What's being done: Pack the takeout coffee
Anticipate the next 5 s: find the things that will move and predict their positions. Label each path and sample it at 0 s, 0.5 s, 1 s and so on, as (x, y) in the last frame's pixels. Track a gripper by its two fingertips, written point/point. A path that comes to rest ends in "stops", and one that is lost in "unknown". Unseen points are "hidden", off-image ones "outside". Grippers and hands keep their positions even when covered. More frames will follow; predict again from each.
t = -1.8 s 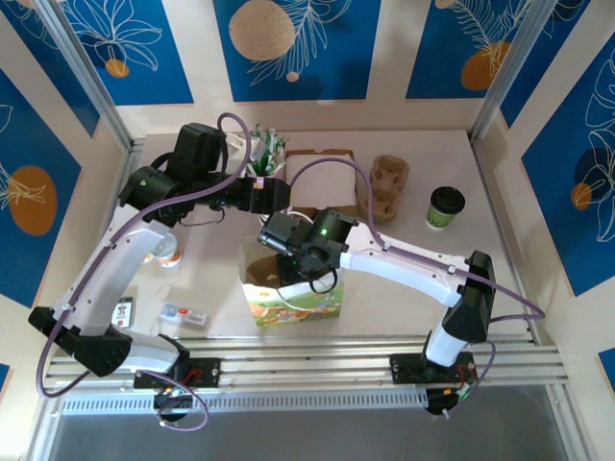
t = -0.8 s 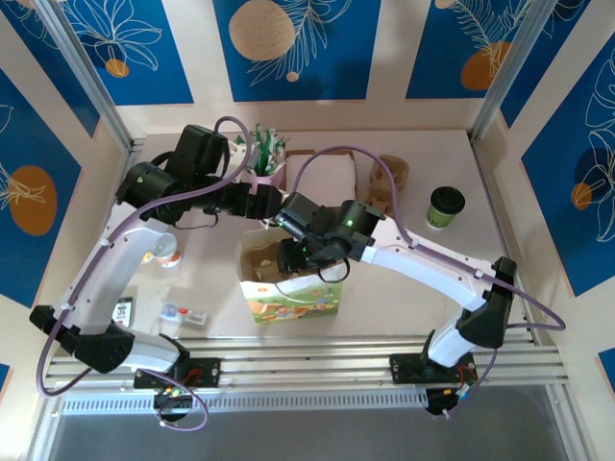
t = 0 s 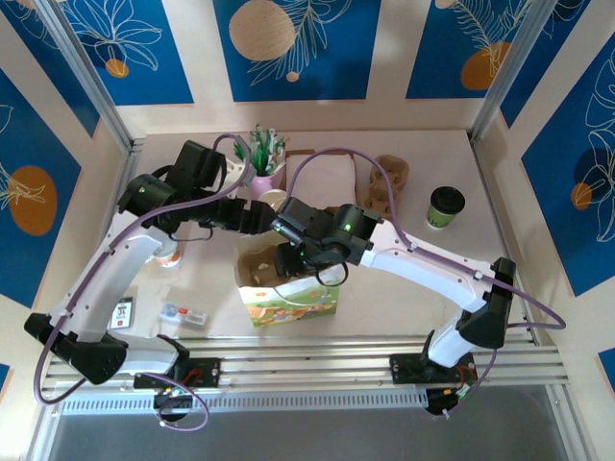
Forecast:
robot's left gripper: (243, 217)/(271, 221) (251, 213)/(271, 215) (264, 209)/(264, 209) (260, 202)/(260, 202) (258, 203)/(258, 203) (257, 203)/(257, 203) (257, 203)/(257, 203) (263, 199)/(263, 199) (264, 194)/(264, 194) (267, 194)/(267, 194) (268, 190)/(268, 190)
robot's right gripper: (283, 266)/(298, 262) (284, 267)/(298, 263) (283, 270)/(298, 265) (278, 276)/(293, 271) (279, 279)/(294, 274) (279, 283)/(294, 279) (280, 288)/(295, 283) (278, 285)/(293, 280) (281, 285)/(296, 279) (289, 288)/(304, 282) (292, 288)/(306, 281)

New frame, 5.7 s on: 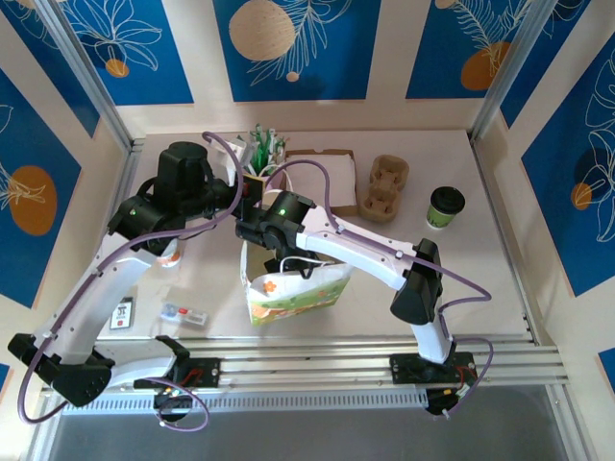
illustrated paper bag: (293, 272) (302, 300) (304, 308) (305, 309) (309, 313) (312, 316) (298, 273) (295, 250) (296, 248) stops
brown pulp cup carrier: hidden hidden hidden hidden (313, 321) (313, 320) (295, 278) hidden (295, 255) stops
robot's left gripper: (268, 188)/(268, 188) (269, 194)/(273, 196) (274, 198)/(276, 199) (285, 189)/(285, 189) (285, 186)/(291, 191) (267, 178)/(291, 191) (236, 204)/(265, 223) (250, 217)/(280, 233) (255, 188)/(289, 200) (283, 167)/(311, 181) (300, 174)/(303, 175)
robot's right gripper: (291, 289)/(306, 281) (298, 297)/(314, 289) (297, 303)/(314, 294) (286, 296)/(306, 286) (287, 297)/(312, 283) (288, 298)/(313, 283) (298, 266)/(325, 256) (291, 264)/(319, 253) (302, 235)/(329, 225) (348, 237)/(376, 231) (343, 241)/(370, 239)

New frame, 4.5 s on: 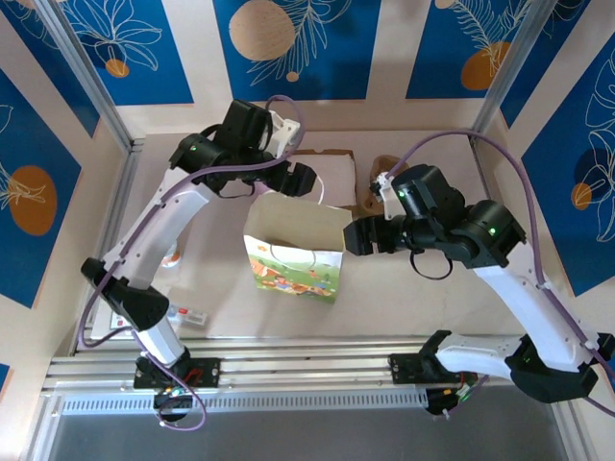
illustrated paper bag: (297, 247) (298, 244) (300, 258) (306, 282) (311, 300) (311, 299) (312, 299) (310, 291) (307, 280) (306, 276) (306, 275)
brown pulp cup carrier: (295, 254) (296, 252) (295, 265) (297, 282) (299, 292) (299, 292) (300, 291) (299, 288) (299, 283) stops
robot's left gripper: (283, 167)/(310, 181) (300, 174)/(303, 175) (290, 202)/(290, 202) (289, 244)/(289, 245) (306, 269)/(306, 270) (301, 273)/(301, 274) (303, 268)/(303, 268) (301, 248)/(301, 249) (303, 240)/(303, 240) (300, 235)/(300, 235) (297, 234)/(297, 234)
robot's right gripper: (348, 236)/(376, 230) (343, 242)/(370, 240) (338, 240)/(364, 241) (337, 280)/(361, 274) (348, 315)/(371, 307) (360, 306)/(387, 299) (386, 245)/(426, 252) (424, 207)/(457, 230) (435, 198)/(467, 220) (436, 185)/(469, 202) (431, 191)/(464, 204)

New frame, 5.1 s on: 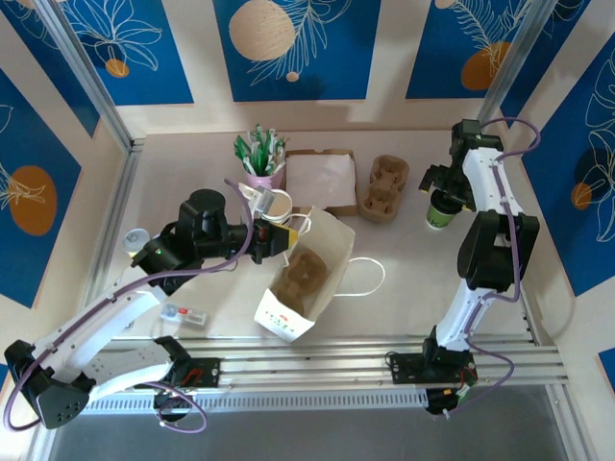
illustrated paper bag: (306, 275) (304, 275) (303, 274) (302, 274) (299, 273) (297, 273) (293, 272) (290, 271) (287, 271) stops
green coffee cup with black lid: (445, 207) (444, 207) (444, 207) (444, 207) (445, 209) (436, 206) (432, 208) (427, 209) stops
robot's left gripper: (296, 234)/(296, 234) (295, 233)/(295, 233) (293, 234)/(293, 234) (290, 232)/(290, 232) (288, 230)/(288, 230) (286, 230)/(286, 230) (286, 232)/(286, 232) (285, 236)/(285, 236) stops
robot's right gripper: (429, 193)/(463, 206) (430, 196)/(460, 206) (430, 196)/(460, 206) (430, 195)/(460, 205) (434, 196)/(465, 207) (428, 192)/(457, 202) (425, 190)/(454, 200) (416, 195)/(446, 202) (410, 197)/(443, 203) stops

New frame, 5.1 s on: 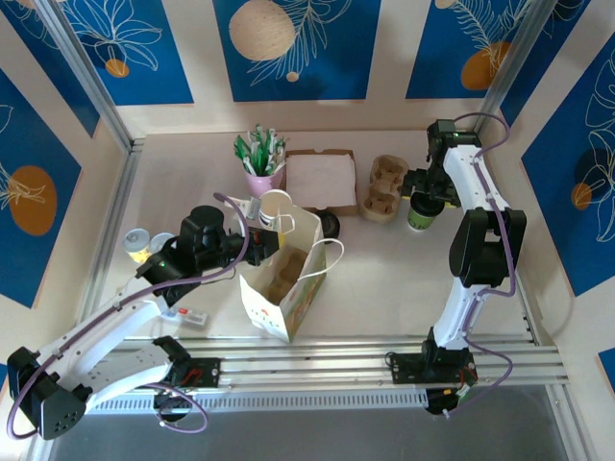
illustrated paper bag: (282, 270) (282, 269) (287, 271) (288, 272) (289, 270) (292, 266) (296, 261) stops
brown pulp cup carrier: (288, 279) (288, 279) (291, 279) (290, 279) (291, 278) (294, 274) (298, 268) stops
green coffee cup with black lid: (425, 210) (425, 210) (425, 210) (424, 210) (424, 211) (425, 211) (425, 205) (414, 193) (374, 183) (333, 189) (316, 213)
robot's left gripper: (282, 236)/(282, 236) (283, 234)/(283, 234) (281, 229)/(281, 229) (280, 230)/(281, 230) (280, 228)/(280, 228) (276, 218)/(276, 218) (273, 208)/(273, 208) (271, 211)/(271, 211) (269, 214)/(269, 214) (267, 215)/(267, 215) (264, 215)/(264, 215)
robot's right gripper: (411, 198)/(445, 204) (411, 202)/(445, 208) (412, 201)/(446, 209) (409, 204)/(443, 211) (409, 209)/(442, 215) (412, 209)/(440, 214) (412, 200)/(440, 204) (405, 193)/(435, 195) (374, 186)/(408, 179) (316, 212)/(347, 192) (287, 234)/(315, 212)

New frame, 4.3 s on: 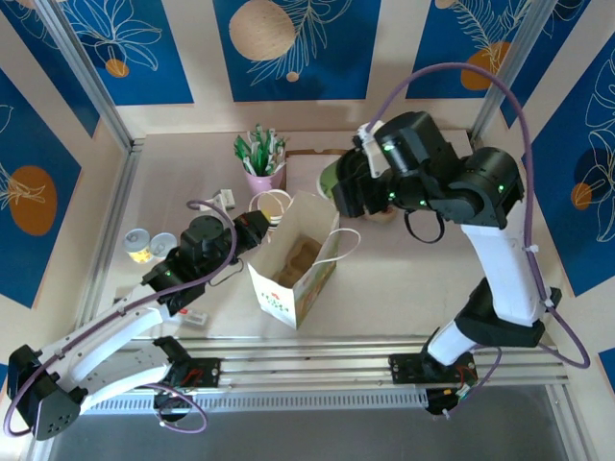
green coffee cup with black lid: (340, 180) (323, 203) (306, 227) (291, 247) (284, 255) hidden hidden hidden hidden hidden hidden
robot's left gripper: (268, 214)/(268, 214) (265, 215)/(265, 215) (263, 214)/(263, 214) (262, 212)/(262, 212) (264, 211)/(264, 211) (265, 211)/(265, 211) (269, 212)/(269, 212) (254, 214)/(254, 214) (254, 214)/(254, 214) (254, 211)/(255, 211) (243, 211)/(243, 211)
robot's right gripper: (342, 192)/(375, 178) (293, 228)/(322, 205) (286, 246)/(312, 224) (285, 263)/(310, 240) (281, 265)/(305, 243) (285, 274)/(308, 251) (287, 270)/(310, 248) (285, 279)/(307, 255) stops

